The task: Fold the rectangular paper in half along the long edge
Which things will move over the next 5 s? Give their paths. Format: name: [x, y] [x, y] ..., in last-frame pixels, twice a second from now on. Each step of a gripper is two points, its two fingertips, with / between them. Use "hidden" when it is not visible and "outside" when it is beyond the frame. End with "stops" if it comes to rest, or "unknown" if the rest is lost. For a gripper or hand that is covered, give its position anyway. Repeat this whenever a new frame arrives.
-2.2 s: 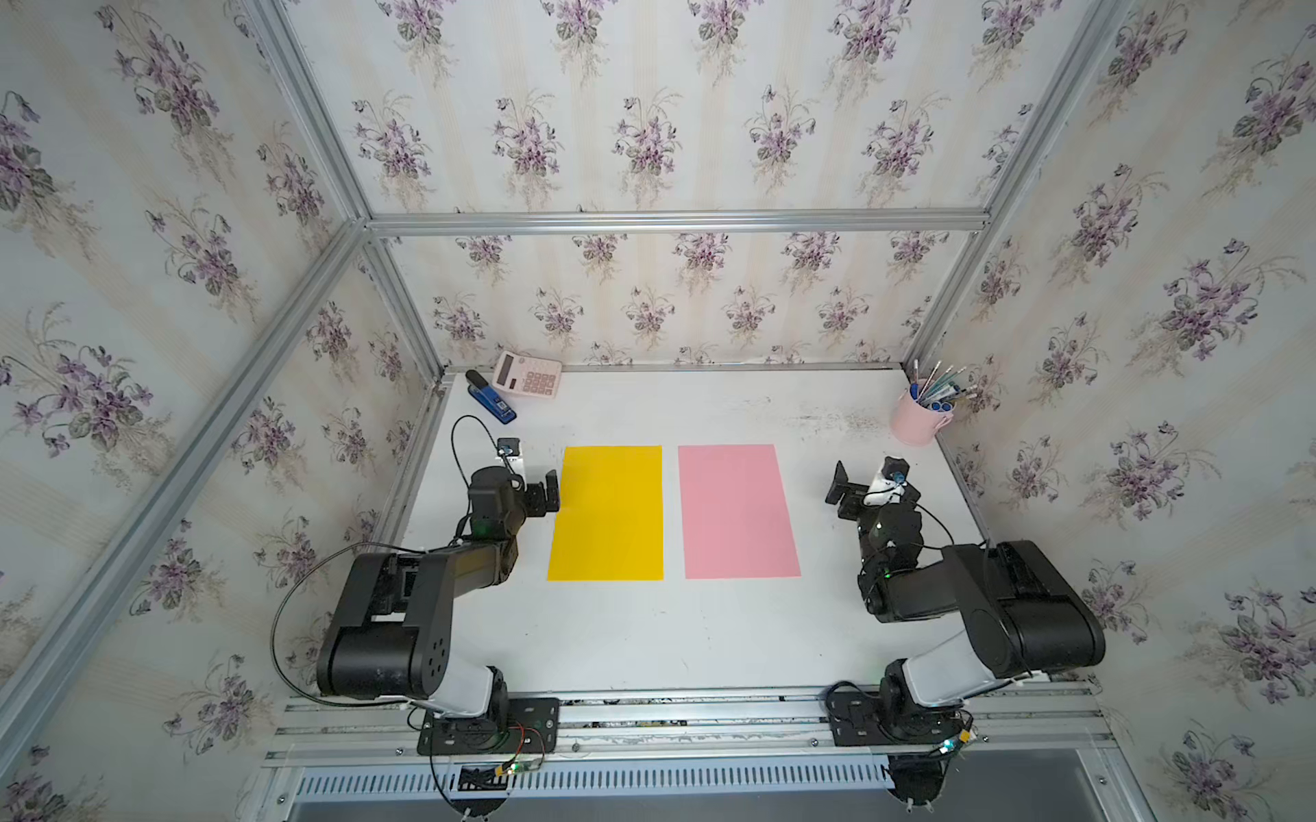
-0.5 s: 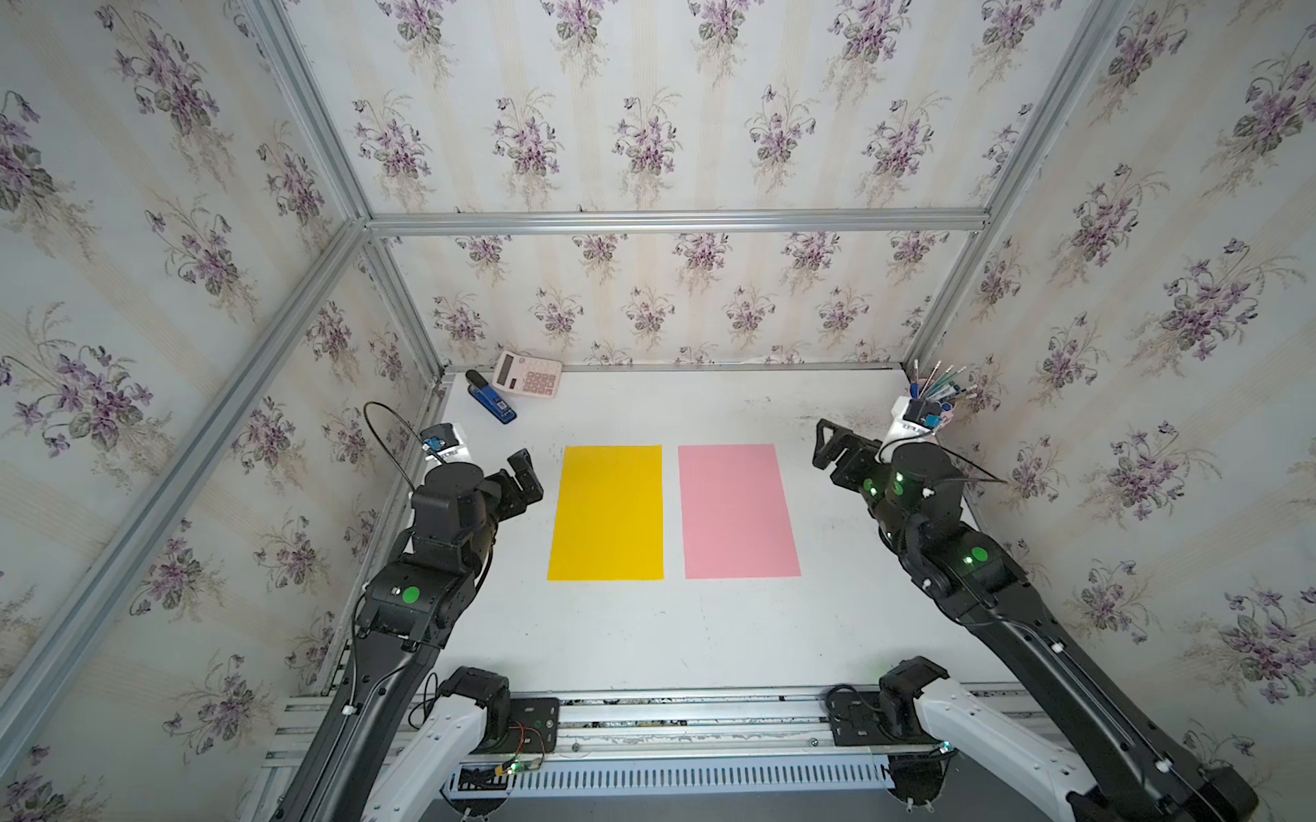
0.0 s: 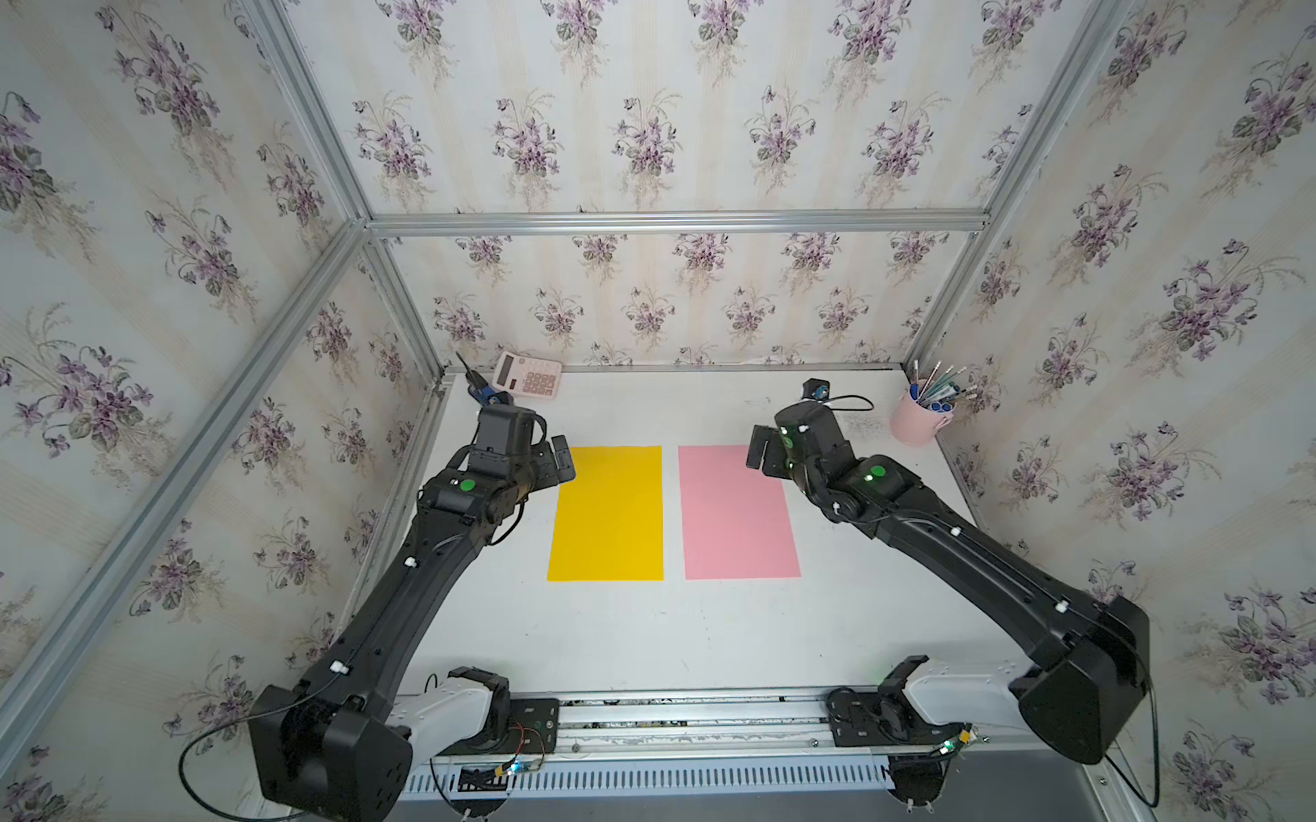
robot's left gripper: [508, 468]/[563, 453] [508, 481]/[557, 461] [545, 518]/[546, 517] [540, 519]/[544, 517] [547, 504]/[549, 503] [548, 504]/[549, 504] [554, 508]/[555, 508] stops
robot's right gripper: [759, 434]/[813, 444] [671, 452]/[715, 450] [636, 500]/[679, 496] [627, 508]/[670, 507] [633, 499]/[674, 499] [632, 508]/[673, 507] [629, 508]/[671, 506] [633, 512]/[674, 512] [623, 511]/[663, 512] [616, 507]/[655, 509] [611, 505]/[647, 508]

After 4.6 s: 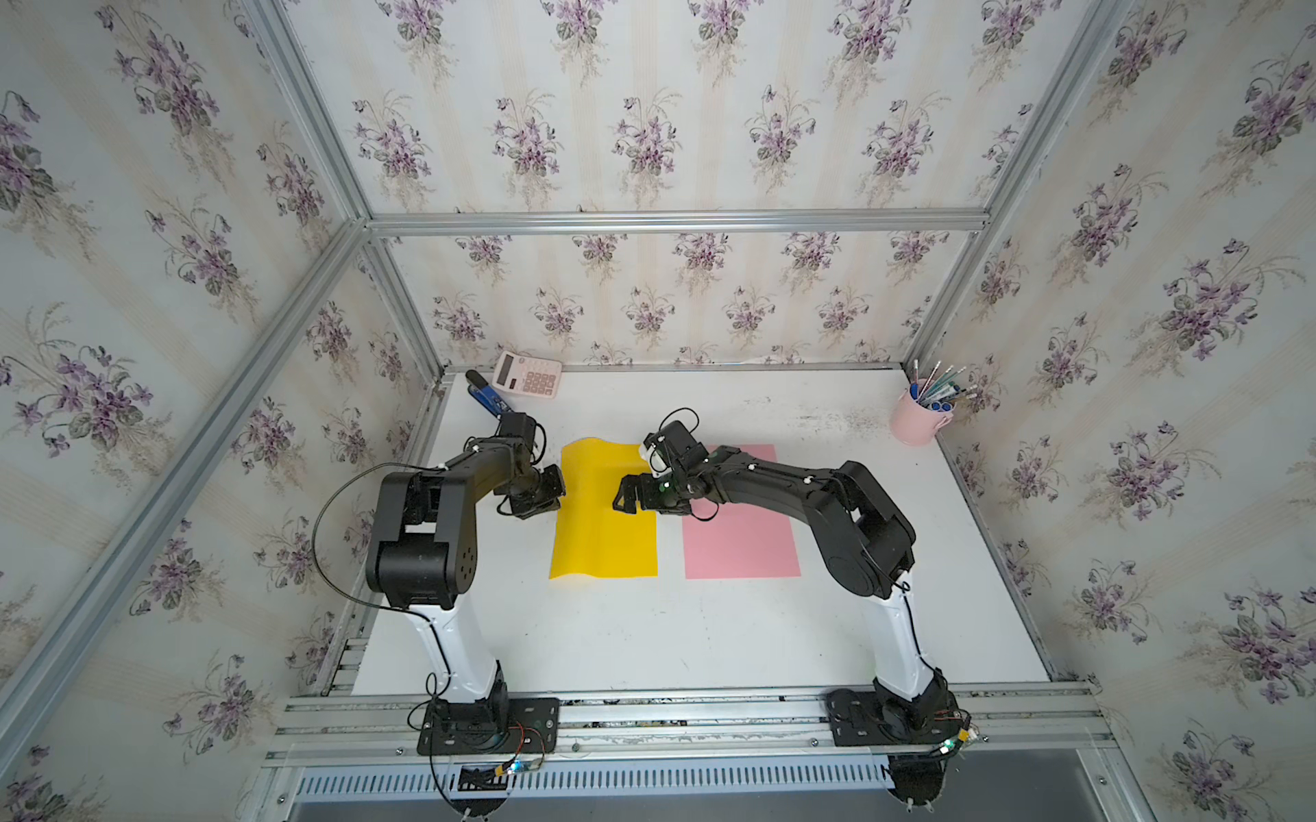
robot's right gripper: [615, 507]/[654, 509] [609, 505]/[646, 509] [608, 502]/[642, 509] [602, 497]/[634, 506] [588, 497]/[621, 504] [579, 500]/[614, 504] [580, 505]/[615, 504] [579, 514]/[613, 507] [583, 517]/[611, 510] [579, 532]/[601, 528] [575, 528]/[595, 528]

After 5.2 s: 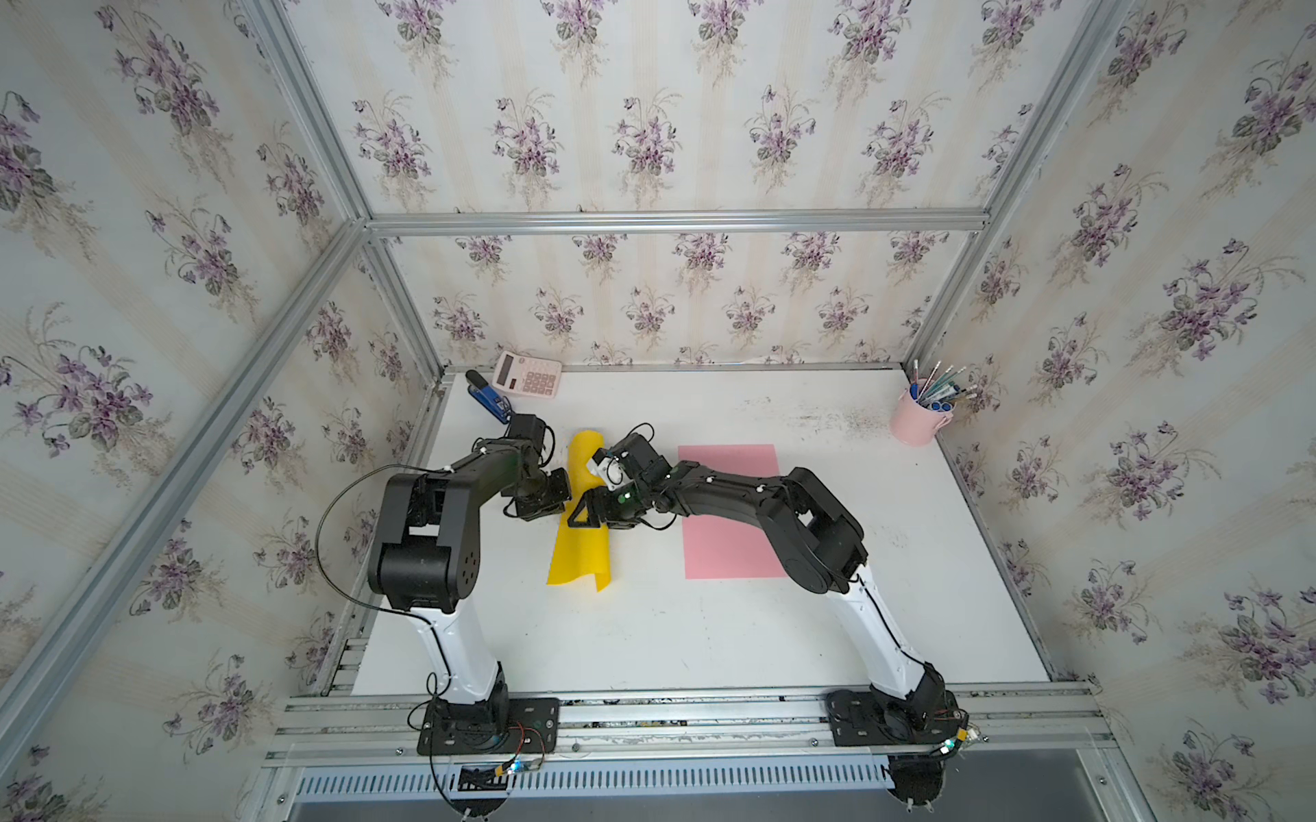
yellow paper sheet: [582, 506] [584, 501] [588, 501] [588, 506] [602, 497] [615, 454] [642, 422] [657, 419] [653, 410] stops
robot's left gripper: [562, 510]/[563, 510] [562, 510]/[563, 510] [561, 510]/[563, 510] [559, 511]/[563, 509] [552, 504]/[561, 500] [547, 447]/[556, 442] [562, 427]/[568, 423] [612, 431]/[617, 428] [628, 425]/[633, 424] [652, 437]/[658, 435] [657, 437]/[658, 437]
robot's right gripper: [572, 526]/[594, 527] [571, 513]/[594, 517] [578, 509]/[594, 512] [579, 515]/[589, 517] [589, 500]/[598, 505] [601, 455]/[605, 461] [637, 428]/[638, 433] [648, 420]/[648, 426] [647, 412]/[647, 418] stops

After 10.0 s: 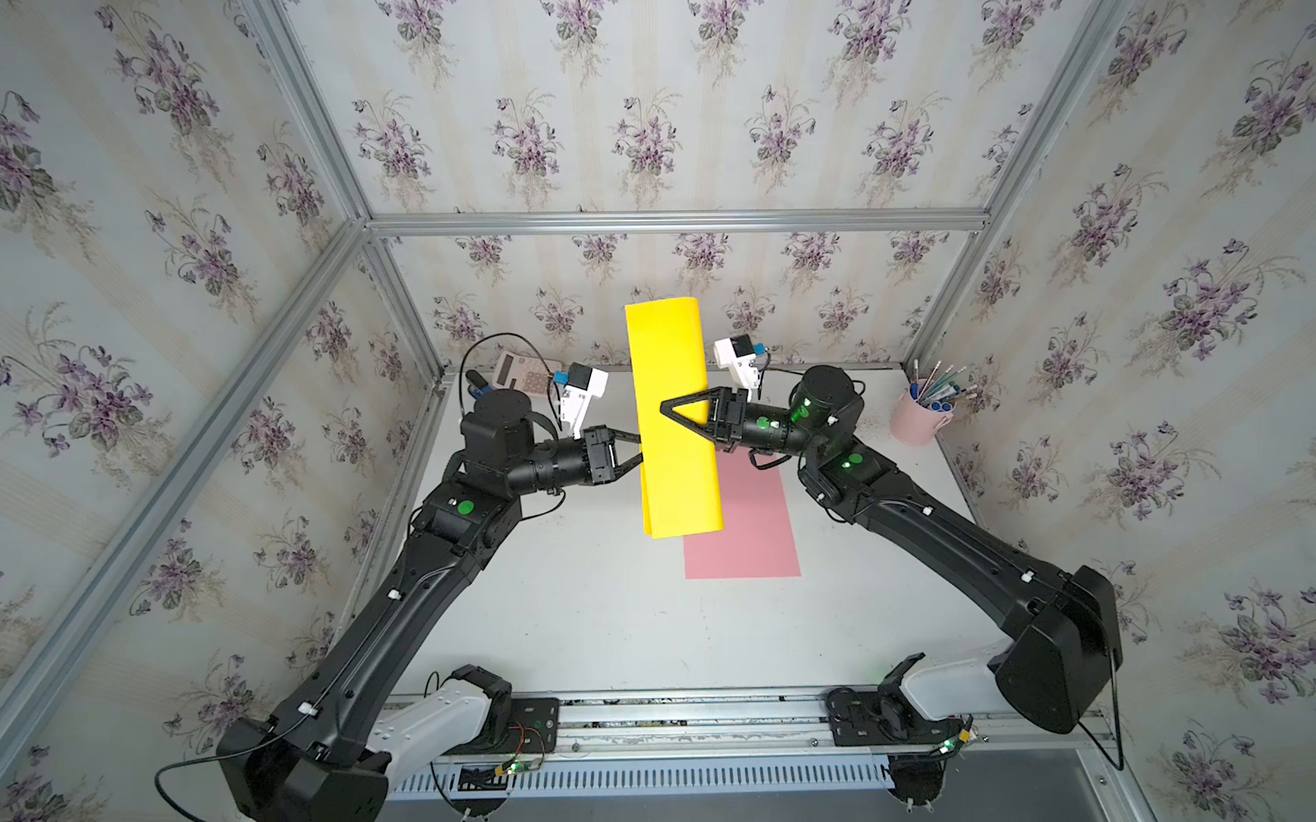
robot's left gripper: [657, 445]/[658, 445] [657, 448]/[658, 447] [657, 447]/[658, 447] [657, 447]/[658, 447] [657, 447]/[658, 447] [651, 440]/[658, 439] [635, 423]/[643, 424] [643, 406]/[649, 405] [647, 406]/[655, 405] [657, 406]/[665, 406] [662, 413]/[667, 412]

